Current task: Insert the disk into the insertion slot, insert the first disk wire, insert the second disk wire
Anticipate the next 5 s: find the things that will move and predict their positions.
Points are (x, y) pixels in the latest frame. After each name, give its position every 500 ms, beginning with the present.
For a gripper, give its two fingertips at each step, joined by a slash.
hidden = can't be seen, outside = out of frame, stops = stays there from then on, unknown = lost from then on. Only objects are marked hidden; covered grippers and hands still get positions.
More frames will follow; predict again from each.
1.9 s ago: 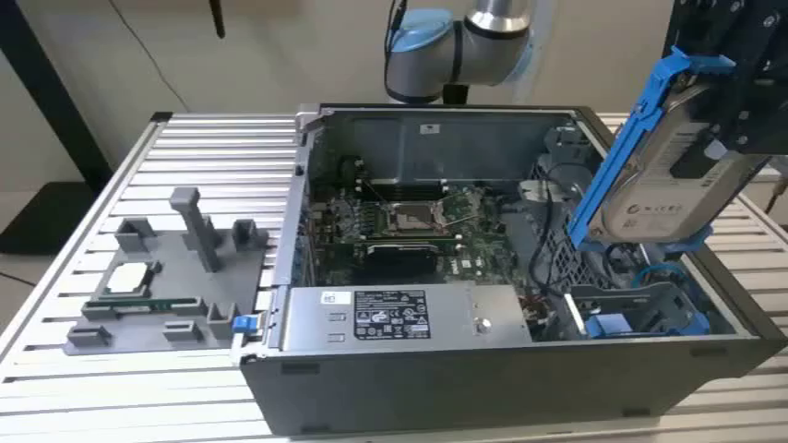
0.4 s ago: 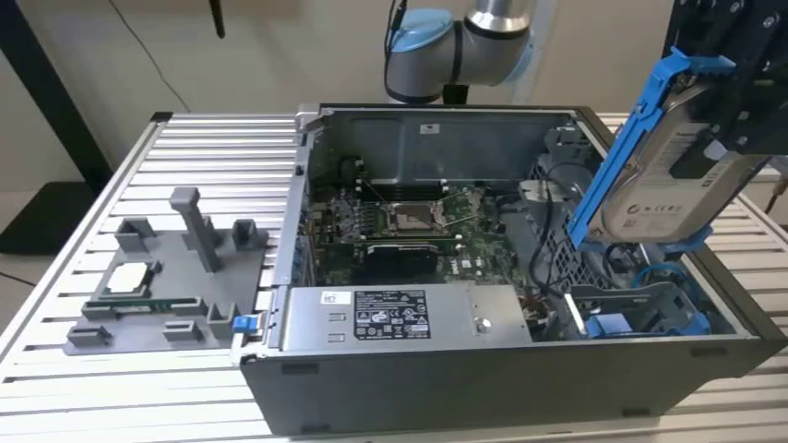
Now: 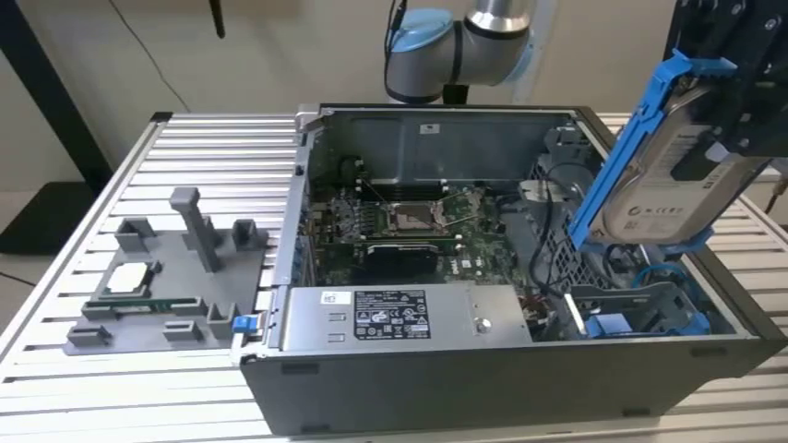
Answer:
hard disk in blue caddy: (676, 162) (681, 172) (684, 180) (686, 186) (686, 192) (686, 195) (686, 197) (686, 198) (684, 202) (681, 209) (682, 215)
gripper: (671, 177)/(671, 177) (675, 183)/(675, 183) (678, 193)/(678, 193) (679, 198)/(679, 198) (679, 203)/(679, 203) (679, 207)/(679, 207) (680, 207)/(680, 207) (679, 208)/(679, 208) (678, 211)/(678, 211) (675, 218)/(675, 218) (675, 223)/(675, 223)

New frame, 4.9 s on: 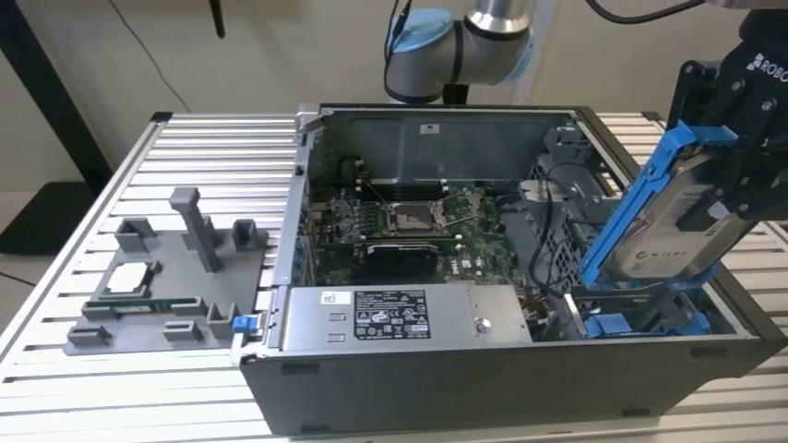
hard disk in blue caddy: (682, 214) (680, 219) (677, 226) (674, 234) (670, 240) (666, 245) (663, 251) (659, 257) (655, 263) (650, 271) (645, 281)
gripper: (675, 222)/(675, 222) (675, 227)/(675, 227) (672, 232)/(672, 232) (670, 237)/(670, 237) (667, 242)/(667, 242) (663, 247)/(663, 247) (659, 252)/(659, 252) (655, 258)/(655, 258) (650, 264)/(650, 264) stops

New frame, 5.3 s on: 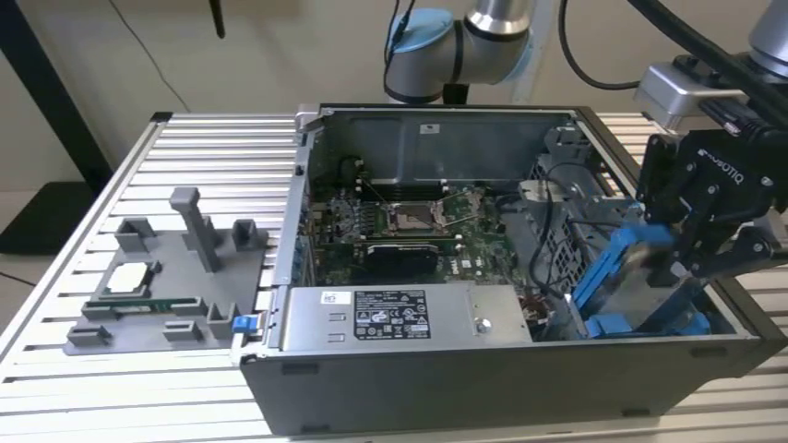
hard disk in blue caddy: (642, 287) (618, 325) stops
gripper: (630, 226)/(681, 299) (630, 226)/(681, 299) (631, 225)/(683, 297) (636, 217)/(690, 290) (634, 210)/(688, 283) (626, 203)/(677, 273) (620, 197)/(669, 265) (617, 197)/(666, 263) stops

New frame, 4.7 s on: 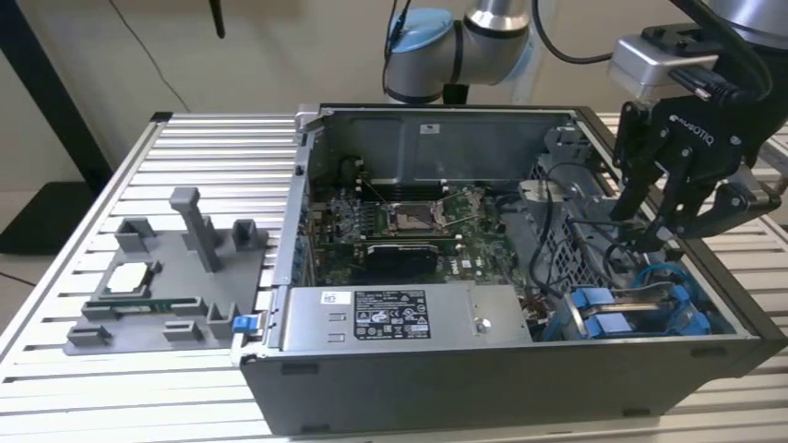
gripper: (611, 196)/(666, 261) (610, 194)/(664, 259) (609, 189)/(661, 255) (611, 191)/(663, 258) (611, 194)/(664, 261) (608, 195)/(662, 263) (627, 236)/(627, 236) stops

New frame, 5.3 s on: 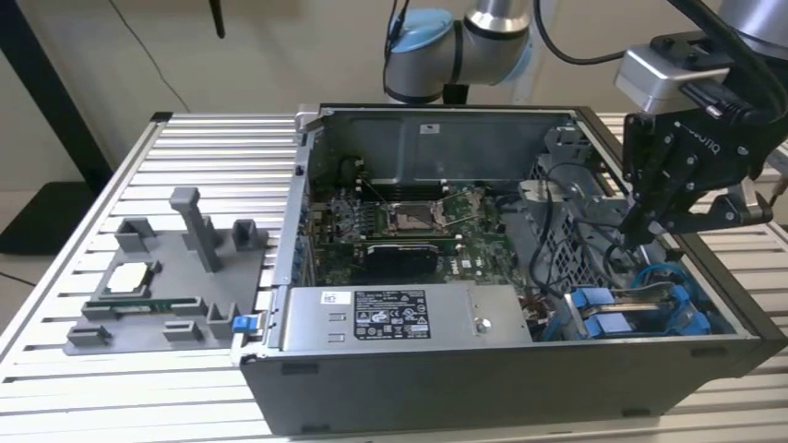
black disk wire: (603, 226) (606, 229) (608, 233) (610, 237) (611, 240) (612, 243) stops
gripper: (632, 238)/(632, 238) (637, 242)/(637, 242) (642, 251)/(642, 251) (646, 258)/(646, 258) (648, 264)/(648, 264) (649, 268)/(649, 268) (650, 273)/(650, 273) stops

